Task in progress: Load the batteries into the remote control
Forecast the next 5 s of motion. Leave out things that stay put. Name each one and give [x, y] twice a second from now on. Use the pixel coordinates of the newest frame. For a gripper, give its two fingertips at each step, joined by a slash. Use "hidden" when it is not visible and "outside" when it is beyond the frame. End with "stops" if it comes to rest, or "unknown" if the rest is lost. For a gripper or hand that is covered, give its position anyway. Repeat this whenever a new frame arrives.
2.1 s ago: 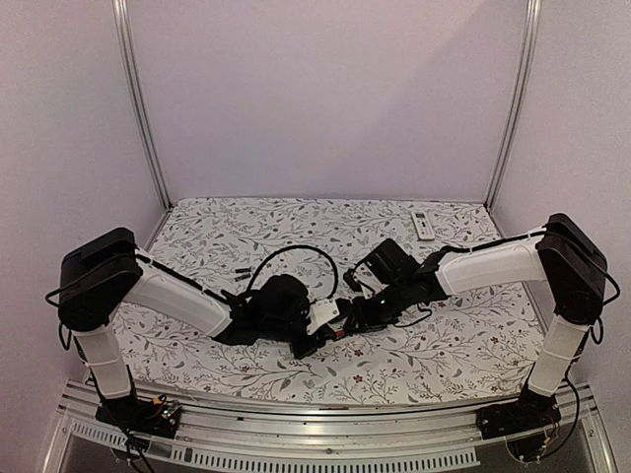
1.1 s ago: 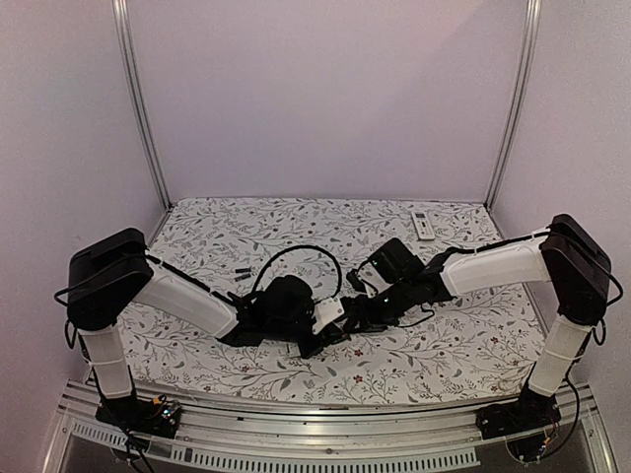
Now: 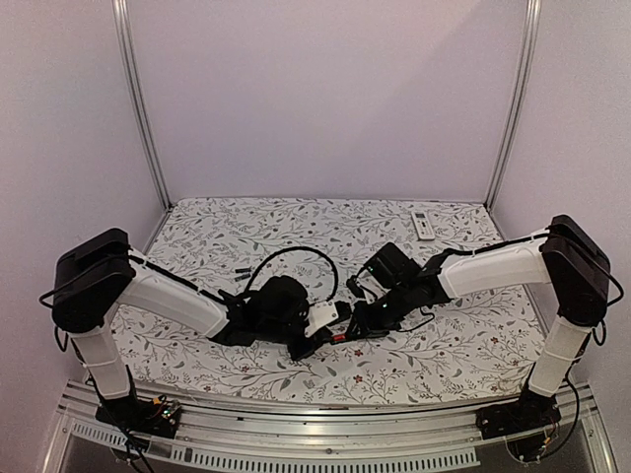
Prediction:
robot's left gripper: [330, 337]/[332, 341] [334, 339]/[335, 343] [337, 339]/[338, 343] [344, 335]/[345, 339] [331, 319]/[338, 342] [292, 333]/[304, 361] [279, 332]/[293, 359] stops
robot's right gripper: [347, 337]/[352, 337] [344, 337]/[349, 337] [340, 335]/[345, 335] [345, 330]/[350, 331] [358, 310]/[364, 309] [351, 335]/[351, 320] [351, 348]/[347, 333] [350, 343]/[347, 333] [349, 346]/[346, 337] stops

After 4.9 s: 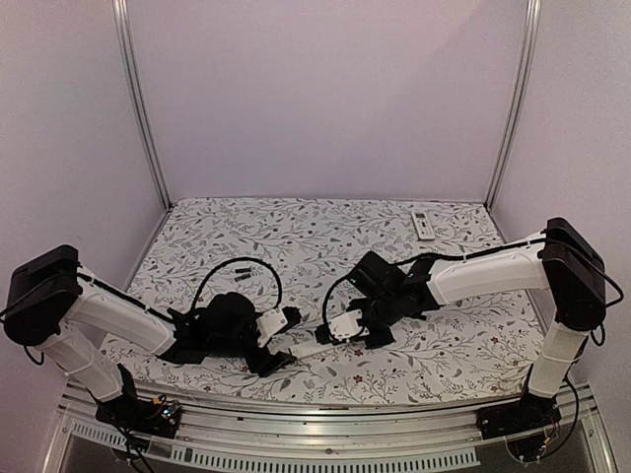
black battery: [341, 342] [341, 343] [337, 336] [329, 323] [326, 317] [327, 315] [327, 314] [326, 313] [326, 313] [327, 322] [327, 334]
robot's left gripper: [281, 331]/[295, 359] [283, 330]/[297, 357] [290, 326]/[303, 354] [298, 310]/[307, 337] [314, 307]/[319, 325] [319, 311]/[322, 321] [318, 314]/[320, 321] [318, 312]/[320, 320] [318, 313]/[319, 316] [313, 319]/[314, 322] [321, 334]/[322, 337]
robot's right gripper: [349, 341]/[348, 339] [350, 342]/[350, 340] [348, 335]/[347, 333] [336, 316]/[336, 314] [334, 317]/[334, 315] [334, 316]/[334, 314] [334, 315]/[333, 313] [333, 315]/[333, 312] [333, 315]/[333, 312] [340, 308]/[342, 290] [356, 309]/[364, 305]

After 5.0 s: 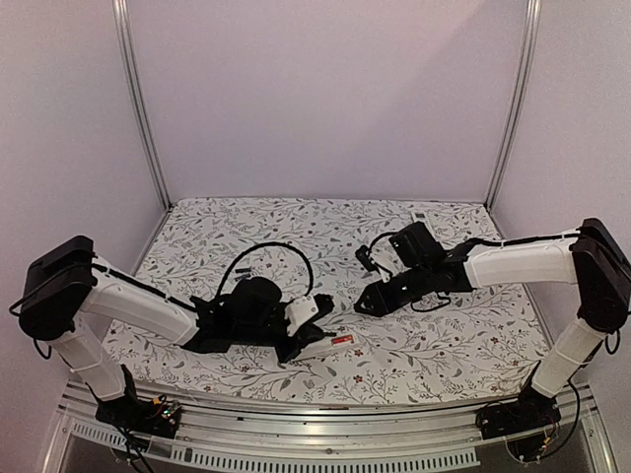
white remote control: [324, 347] [324, 346] [325, 346] [326, 345] [328, 344] [332, 343] [334, 343] [335, 343] [337, 346] stops
black battery: [327, 334] [333, 339] [338, 342] [342, 341] [346, 341] [350, 340] [353, 340] [355, 341] [357, 346] [359, 351] [360, 353]
robot's left gripper: [321, 334]/[322, 337] [329, 338]/[330, 340] [334, 341]/[335, 344] [336, 342]/[337, 344] [341, 342]/[341, 344] [344, 341]/[344, 343] [346, 341]/[347, 343] [347, 342]/[348, 344] [348, 344]/[348, 346] [351, 352]/[351, 355] [349, 350]/[349, 352]
robot's right gripper: [356, 309]/[364, 305] [359, 322]/[367, 320] [360, 325]/[368, 324] [356, 340]/[361, 339] [354, 340]/[360, 340] [356, 330]/[363, 329] [364, 336]/[366, 329] [363, 323]/[367, 314] [362, 336]/[364, 333] [368, 348]/[370, 347] [365, 340]/[367, 337]

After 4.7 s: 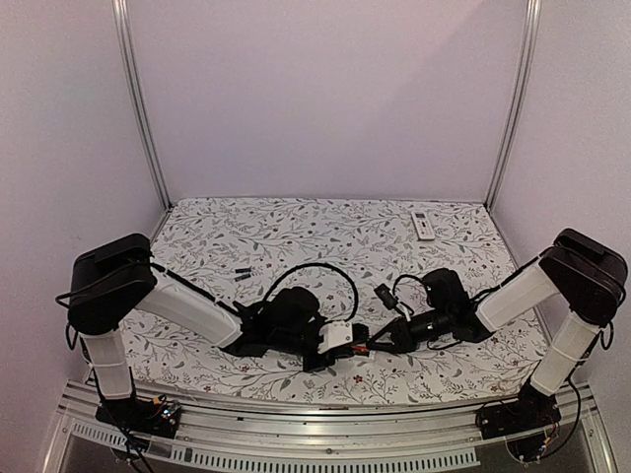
white remote control: [339, 350] [340, 350] [339, 349] [339, 347] [341, 345] [344, 343] [347, 342] [350, 342] [354, 341] [356, 337] [358, 337]
black battery: [360, 353] [361, 353] [359, 352] [358, 350] [360, 348] hidden hidden hidden hidden [375, 341] [378, 341]
robot's left gripper: [350, 352]/[350, 354] [349, 350]/[349, 352] [348, 350]/[348, 352] [344, 348]/[344, 350] [346, 347]/[346, 349] [354, 345]/[353, 347] [360, 344]/[359, 346] [362, 343]/[362, 345] [365, 342]/[365, 344] stops
robot's right gripper: [367, 346]/[369, 344] [367, 341]/[370, 339] [369, 342]/[372, 339] [369, 343]/[373, 339] [372, 345]/[377, 344] [370, 345]/[376, 346] [370, 344]/[375, 345] [379, 331]/[390, 333] [378, 347]/[387, 350] [379, 346]/[388, 348] [382, 329]/[387, 325]

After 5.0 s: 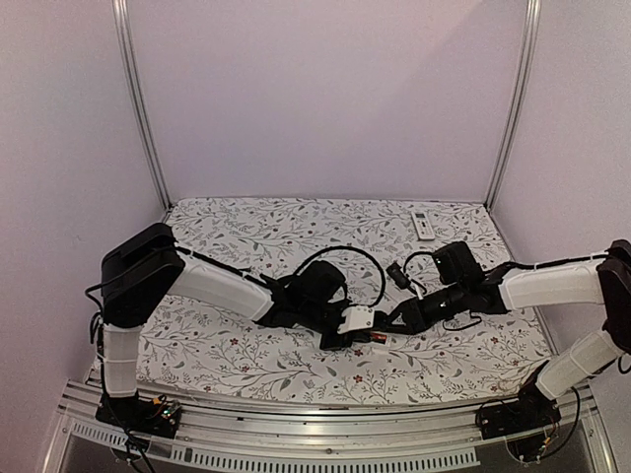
robot's right gripper: [381, 328]/[386, 326] [381, 336]/[385, 328] [379, 340]/[382, 332] [376, 344]/[378, 337] [375, 341]/[376, 338] [376, 340]/[376, 338] [375, 340]/[375, 338] [374, 343]/[375, 339] [378, 342]/[379, 336] stops

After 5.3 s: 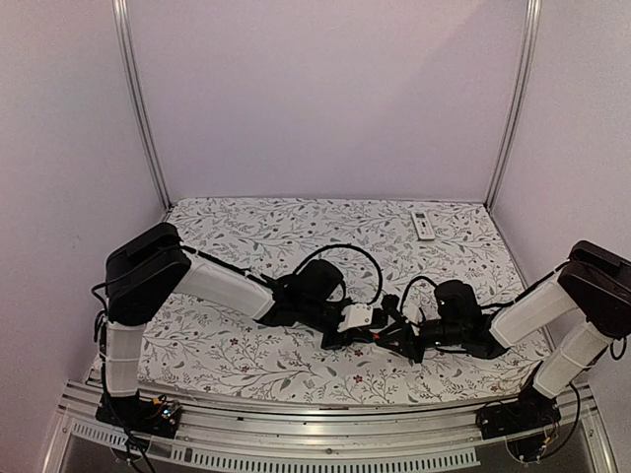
robot's left gripper: [369, 337]/[369, 340] [369, 337]/[369, 339] [366, 335]/[366, 342] [362, 333]/[361, 346] [358, 337]/[358, 341] [361, 338]/[361, 339] [363, 337]/[363, 339] [363, 335]/[366, 341] [368, 322]/[371, 326] [367, 327]/[370, 330] [364, 330]/[369, 335]

